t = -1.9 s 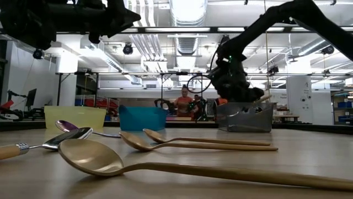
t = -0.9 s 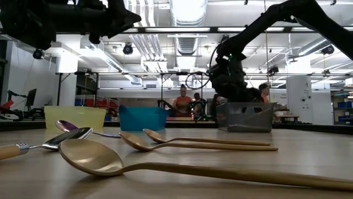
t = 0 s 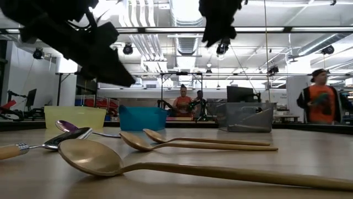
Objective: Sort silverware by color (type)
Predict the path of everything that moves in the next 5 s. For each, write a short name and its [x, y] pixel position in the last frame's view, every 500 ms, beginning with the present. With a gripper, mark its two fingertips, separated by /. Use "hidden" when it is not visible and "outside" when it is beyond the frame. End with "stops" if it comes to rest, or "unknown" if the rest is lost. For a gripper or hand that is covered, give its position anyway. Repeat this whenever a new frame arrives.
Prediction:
small gold spoon: [201, 140] [201, 140] [201, 140] [201, 140] [201, 140] [201, 140] [200, 140] [196, 139] [190, 93] [172, 37] [163, 22]
robot's left gripper: [129, 85]/[133, 81] [98, 97]/[96, 98] [88, 86]/[84, 85] [100, 31]/[97, 27] [98, 14]/[97, 8] [99, 12]/[97, 6] [101, 11]/[101, 6] [102, 10]/[103, 5] [107, 14]/[107, 11] [130, 17]/[126, 13] [147, 27]/[152, 19]
robot's right gripper: [204, 43]/[208, 47] [194, 34]/[196, 41] [206, 58]/[204, 65] [192, 65]/[192, 72] [174, 85]/[174, 89] [193, 127]/[191, 127] [185, 158]/[183, 154] [177, 155]/[177, 155] [167, 87]/[167, 87] [158, 17]/[158, 17] [158, 6]/[158, 6]

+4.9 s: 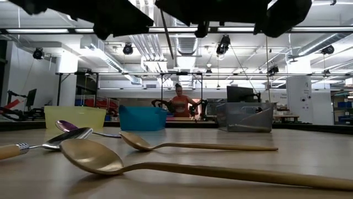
small gold spoon: [164, 23] [159, 17] [158, 13] [156, 13] [144, 12] [132, 11] [122, 11] [123, 13] [128, 15] [146, 20] [163, 29]
robot's left gripper: [147, 29]/[151, 23] [154, 25]/[158, 15] [169, 21]/[171, 18] [166, 19]/[167, 19] [154, 7]/[154, 7] outside [136, 7]/[136, 7] [139, 11]/[139, 11] [140, 10]/[139, 10] [144, 14]/[142, 10] [145, 41]/[145, 35]
robot's right gripper: [158, 5]/[158, 5] outside outside outside outside outside outside outside outside outside [169, 4]/[169, 4]

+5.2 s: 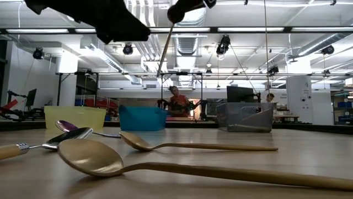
small gold spoon: [169, 39] [157, 49] [153, 48] [153, 48] [149, 48] [126, 59] [94, 80] [81, 96] [77, 102] [78, 105] [80, 108]
robot's left gripper: [146, 39]/[148, 33] [155, 45]/[161, 42] [162, 48]/[167, 47] [163, 49]/[163, 49] [165, 47]/[165, 47] [136, 64]/[136, 64] [92, 92]/[92, 92] [82, 103]/[82, 103] [78, 110]/[78, 110] [77, 113]/[78, 113] [78, 113]/[79, 113]
robot's right gripper: [173, 16]/[173, 16] [168, 28]/[168, 28] [166, 25]/[167, 26] [167, 26]/[168, 26] [165, 26]/[172, 28] [175, 15]/[182, 17] [206, 38]/[211, 37] [222, 67]/[225, 64] [230, 60]/[234, 58] stops

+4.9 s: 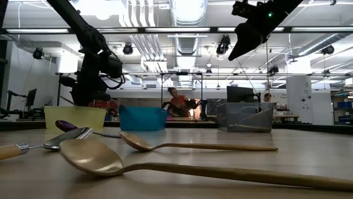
small gold spoon: [79, 107] [80, 109] [81, 111] [81, 111] [80, 112] [80, 113] [79, 114] [78, 116] [77, 117] stops
robot's left gripper: [78, 113]/[78, 113] [78, 113]/[79, 113] [77, 111]/[78, 112] [77, 112]/[81, 115] [75, 114]/[79, 116] [73, 116]/[77, 117] [74, 117]/[78, 119] stops

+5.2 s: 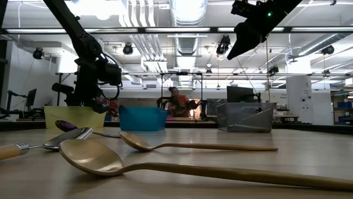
small gold spoon: [76, 118] [77, 118] [75, 118] [75, 116] [76, 114] [79, 101] [101, 70] [128, 23] [156, 14] [175, 14] [186, 12]
robot's left gripper: [74, 119]/[78, 121] [74, 121]/[78, 123] [75, 122]/[75, 122] [75, 119]/[75, 119] [75, 116]/[75, 116] [79, 103]/[79, 103] [104, 72]/[104, 72] [140, 7]/[140, 7] [168, 1]/[168, 1] outside outside
robot's right gripper: [229, 59]/[232, 56] [229, 59]/[232, 56] [229, 59]/[232, 56] [229, 59]/[232, 56] [229, 59]/[232, 56] [228, 58]/[232, 56] [214, 50]/[216, 50] [203, 27]/[201, 29] outside/[192, 4] outside outside

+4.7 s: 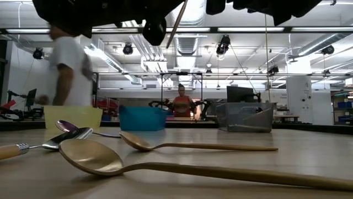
small gold spoon: [183, 10] [190, 14] [202, 12] [201, 32] [196, 43] [192, 50] [190, 54] [189, 54] [189, 54] [172, 56] [140, 60]
robot's left gripper: outside [195, 1]/[195, 1] outside [195, 3]/[195, 3] [181, 44]/[181, 44] [177, 50]/[183, 48] [181, 58]/[187, 57] [183, 58]/[189, 57] [186, 58]/[187, 58] [185, 58]/[185, 58] [137, 65]/[137, 65]
robot's right gripper: outside outside outside outside [204, 33]/[204, 33] [194, 31]/[194, 31] [194, 32]/[194, 33] [194, 33]/[195, 33] [194, 33]/[194, 33] [193, 33]/[196, 35] [204, 40]/[210, 39]

